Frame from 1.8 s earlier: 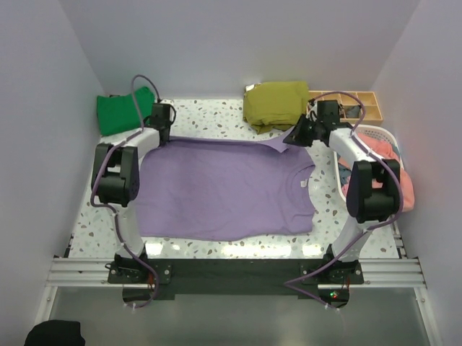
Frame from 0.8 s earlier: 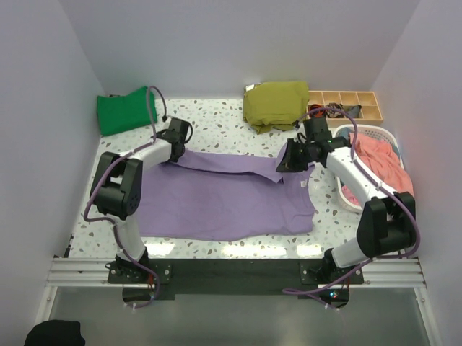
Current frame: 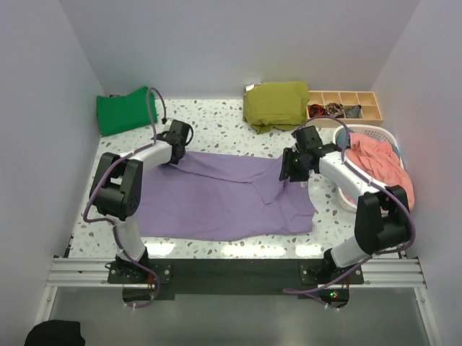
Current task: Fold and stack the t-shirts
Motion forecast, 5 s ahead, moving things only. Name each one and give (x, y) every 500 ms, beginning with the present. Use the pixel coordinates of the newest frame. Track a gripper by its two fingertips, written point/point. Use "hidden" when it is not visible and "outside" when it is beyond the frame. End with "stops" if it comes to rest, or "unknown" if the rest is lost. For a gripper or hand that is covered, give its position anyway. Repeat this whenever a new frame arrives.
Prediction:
robot's left gripper: (154, 158)/(154, 158) (159, 149)/(159, 149) (162, 150)/(162, 150) (163, 152)/(163, 153) (156, 152)/(156, 152) (154, 158)/(154, 158) (154, 160)/(154, 160) (153, 147)/(162, 146) (165, 158)/(166, 158) (150, 160)/(159, 157) (154, 162)/(161, 158)
robot's right gripper: (281, 178)/(290, 180) (288, 165)/(294, 168) (285, 150)/(290, 153) (288, 148)/(289, 149) (303, 144)/(303, 144) (310, 162)/(310, 162) (314, 162)/(321, 165) (301, 151)/(309, 155) (279, 154)/(287, 157) (262, 155)/(269, 157) (261, 155)/(268, 157)

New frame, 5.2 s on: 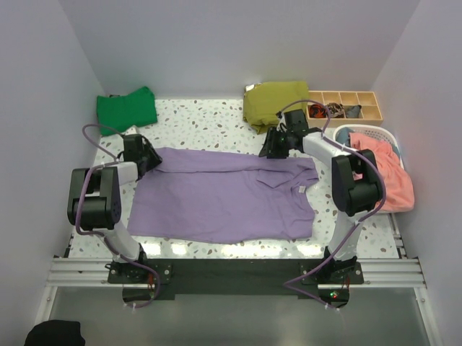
robot's left gripper: (154, 162)/(160, 158) (153, 160)/(158, 157) (154, 157)/(154, 157) (149, 149)/(152, 148) (147, 158)/(155, 153) (151, 154)/(153, 152) (147, 146)/(147, 146) (139, 143)/(141, 142) (151, 152)/(168, 142) (150, 162)/(169, 152) (160, 167)/(172, 157)
robot's right gripper: (260, 155)/(267, 157) (253, 165)/(259, 166) (256, 169)/(260, 170) (256, 169)/(260, 170) (256, 169)/(260, 170) (256, 169)/(260, 170) (256, 169)/(260, 170) (255, 168)/(259, 169) (255, 168)/(260, 169) (260, 171)/(266, 172) (261, 172)/(267, 172)

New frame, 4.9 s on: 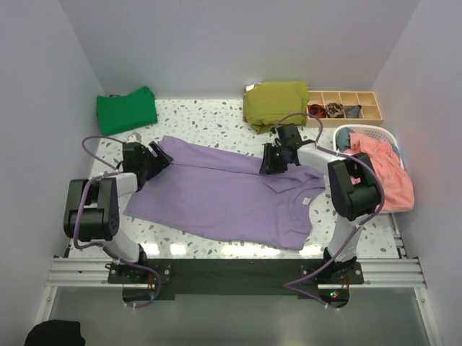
robot's left gripper: (159, 168)/(172, 158) (164, 162)/(171, 154) (159, 148)/(161, 147) (141, 150)/(151, 146) (172, 141)/(183, 138) (197, 150)/(205, 149) (196, 150)/(204, 148) (194, 149)/(205, 147) stops
robot's right gripper: (261, 172)/(267, 172) (261, 172)/(267, 172) (261, 172)/(267, 172) (261, 172)/(267, 172) (278, 160)/(287, 162) (282, 185)/(290, 188) (281, 185)/(289, 189) (281, 186)/(288, 190) (287, 181)/(287, 181) (286, 179)/(286, 179) (275, 160)/(276, 160)

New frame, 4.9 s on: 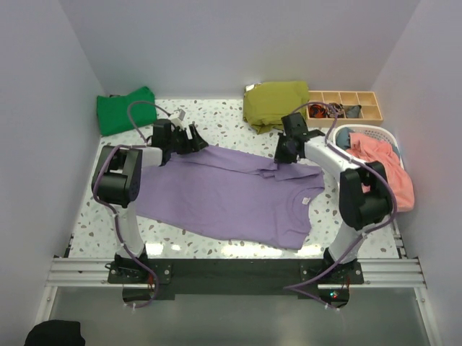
robot's right gripper: (276, 162)/(276, 162) (281, 157)/(292, 159) (280, 180)/(290, 185) (275, 174)/(284, 179) (276, 175)/(285, 180) (280, 176)/(284, 179) (284, 174)/(284, 174) (289, 175)/(289, 175) (293, 202)/(293, 202) (302, 210)/(302, 210) (298, 203)/(308, 208)

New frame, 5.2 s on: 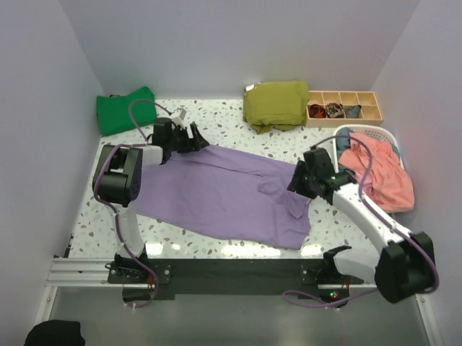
robot's right gripper: (288, 188)/(298, 192) (255, 173)/(265, 171) (251, 191)/(260, 187) (256, 189)/(266, 186) (261, 190)/(268, 188) (258, 189)/(266, 186) (254, 188)/(261, 186) (255, 185)/(260, 184) (261, 184)/(261, 184) (260, 187)/(260, 187) (254, 193)/(269, 188)

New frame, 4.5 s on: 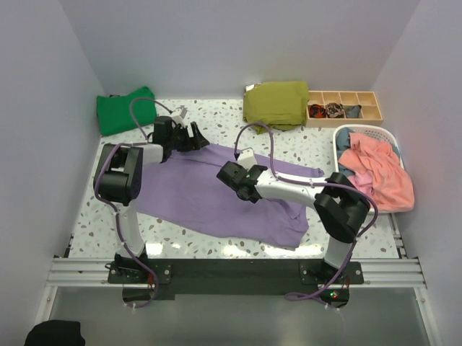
purple t-shirt: (222, 190) (222, 191) (222, 192) (220, 191) (222, 184) (223, 182) (223, 182) (223, 182) (223, 182) (221, 180) (218, 177)
robot's left gripper: (195, 145)/(208, 143) (195, 145)/(209, 143) (191, 146)/(206, 144) (182, 154)/(199, 151) (182, 144)/(201, 141) (162, 157)/(183, 151) (148, 190)/(170, 181) (149, 210)/(169, 198) (148, 211)/(167, 198) (151, 209)/(169, 196) (153, 204)/(172, 192)
robot's right gripper: (260, 188)/(260, 188) (255, 190)/(271, 186) (280, 173)/(293, 174) (279, 166)/(292, 168) (279, 154)/(293, 156) (299, 175)/(316, 181) (299, 208)/(313, 216) (294, 211)/(308, 220) (298, 211)/(298, 211) (286, 185)/(286, 185) (273, 167)/(274, 167)

